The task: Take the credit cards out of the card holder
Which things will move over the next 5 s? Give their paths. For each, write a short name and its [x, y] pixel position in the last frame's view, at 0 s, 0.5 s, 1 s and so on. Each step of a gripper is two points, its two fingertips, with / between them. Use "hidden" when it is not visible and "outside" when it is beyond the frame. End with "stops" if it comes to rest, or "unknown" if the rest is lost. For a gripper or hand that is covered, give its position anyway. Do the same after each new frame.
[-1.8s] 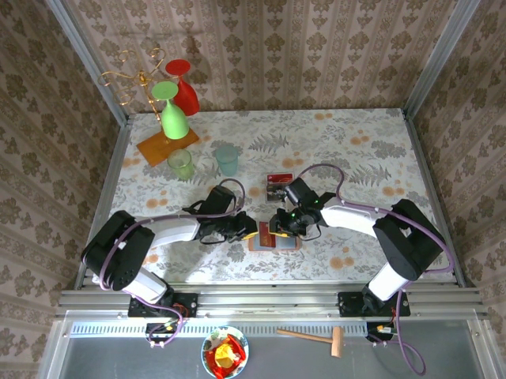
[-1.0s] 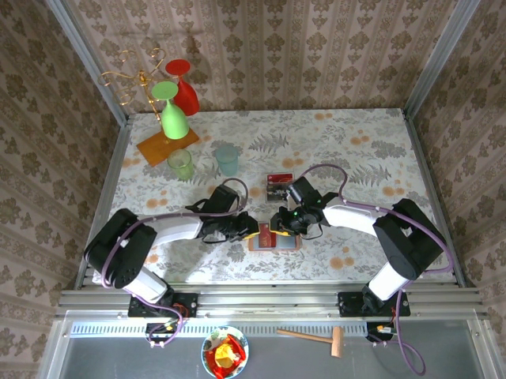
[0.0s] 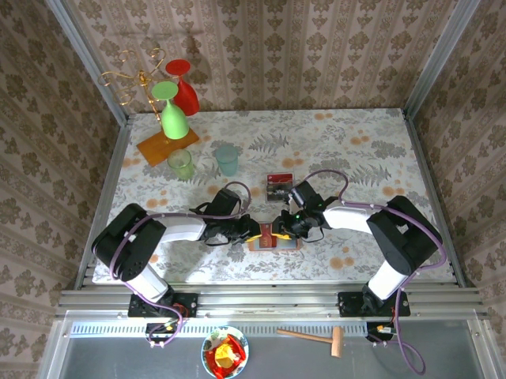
red credit card: [268, 235] [268, 235] [271, 234] [281, 234] [279, 234] [276, 235] [277, 235] [280, 228] [285, 211] [287, 196] [282, 183]
robot's left gripper: [258, 235]/[261, 234] [258, 235]/[261, 234] [258, 235]/[261, 234] [257, 236]/[260, 234] [255, 238]/[258, 236] [256, 236]/[259, 234] [261, 237]/[264, 235] [260, 236]/[263, 235] [256, 235]/[259, 234] [254, 229]/[257, 227] [245, 224]/[249, 222]
robot's right gripper: [272, 232]/[278, 234] [272, 232]/[275, 234] [277, 230]/[278, 230] [286, 230]/[287, 231] [281, 230]/[283, 230] [280, 231]/[281, 232] [280, 231]/[281, 232] [283, 225]/[284, 225] [291, 212]/[291, 212] [290, 194]/[291, 194] [291, 183]/[291, 182]

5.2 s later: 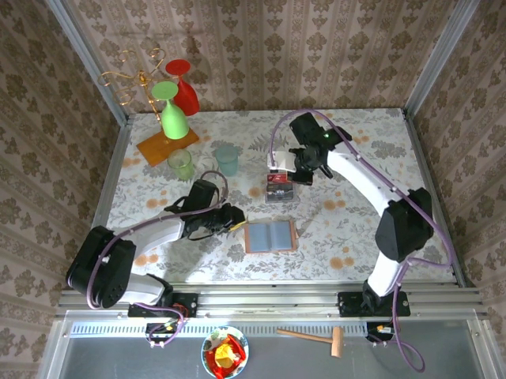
robot's left gripper: [242, 222]/[245, 219] [235, 223]/[238, 220] [232, 222]/[236, 219] [231, 224]/[235, 221] [228, 222]/[231, 219] [206, 222]/[219, 214] [166, 214]/[193, 207] [141, 204]/[170, 198] [139, 193]/[167, 188] [145, 181]/[172, 178] [156, 178]/[182, 178]
robot's right gripper: [289, 176]/[289, 176] [285, 167]/[285, 166] [282, 168]/[282, 167] [282, 173]/[281, 172] [281, 174]/[281, 170] [287, 187]/[292, 169] [297, 194]/[314, 173] [319, 191]/[344, 183] [328, 180]/[355, 176] [335, 178]/[363, 176] [335, 176]/[362, 175]

